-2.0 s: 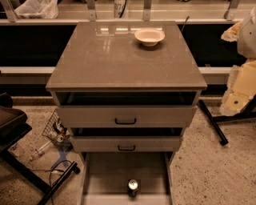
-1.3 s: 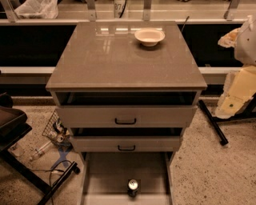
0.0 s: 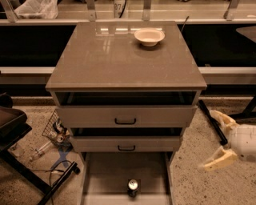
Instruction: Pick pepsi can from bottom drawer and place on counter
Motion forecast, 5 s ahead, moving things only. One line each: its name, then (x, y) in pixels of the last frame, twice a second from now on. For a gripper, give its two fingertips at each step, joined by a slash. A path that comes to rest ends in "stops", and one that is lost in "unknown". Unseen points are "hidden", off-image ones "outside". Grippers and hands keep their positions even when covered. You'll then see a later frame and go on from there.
robot gripper: (210, 112)/(200, 167) (210, 115)/(200, 171) (208, 116)/(198, 172) (198, 130)/(187, 179) (188, 142)/(178, 187) (183, 147)/(174, 190) (178, 149)/(170, 192) (166, 152)/(159, 192) (158, 153)/(151, 192) (151, 155)/(146, 192) (151, 156)/(145, 193)

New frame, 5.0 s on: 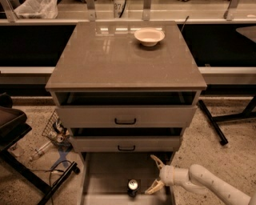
blue pepsi can: (133, 188) (133, 188) (133, 188) (132, 187) (132, 187) (132, 187) (132, 188) (142, 183) (152, 179) (160, 170) (166, 163)
robot gripper: (151, 156)/(145, 193) (145, 160)/(140, 196) (140, 165)/(135, 200) (131, 174)/(128, 194) (128, 177)/(126, 193) (128, 177)/(126, 193) (128, 178)/(126, 193) (138, 173)/(136, 189) (148, 169)/(145, 184) (156, 160)/(152, 175) (162, 151)/(158, 167)

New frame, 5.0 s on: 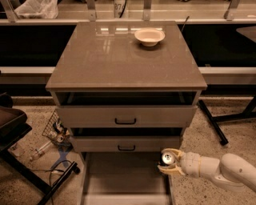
blue pepsi can: (166, 163) (167, 158) (173, 148) (181, 136) (187, 119) (186, 98) (183, 81) (180, 77) (178, 71) (170, 63) (158, 50)
robot gripper: (162, 151)/(158, 167) (163, 146)/(159, 162) (168, 136)/(164, 151) (177, 122)/(171, 136) (182, 104)/(176, 119) (182, 82)/(174, 98) (178, 64)/(171, 80) (176, 60)/(168, 76) (172, 55)/(166, 71) (165, 46)/(159, 63) (155, 34)/(149, 50)

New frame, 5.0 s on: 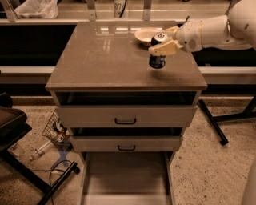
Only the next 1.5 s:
blue pepsi can: (158, 50) (155, 54) (153, 56) (152, 56)
robot gripper: (155, 34)/(149, 50) (153, 39)/(147, 53) (152, 40)/(145, 54) (150, 40)/(143, 55)

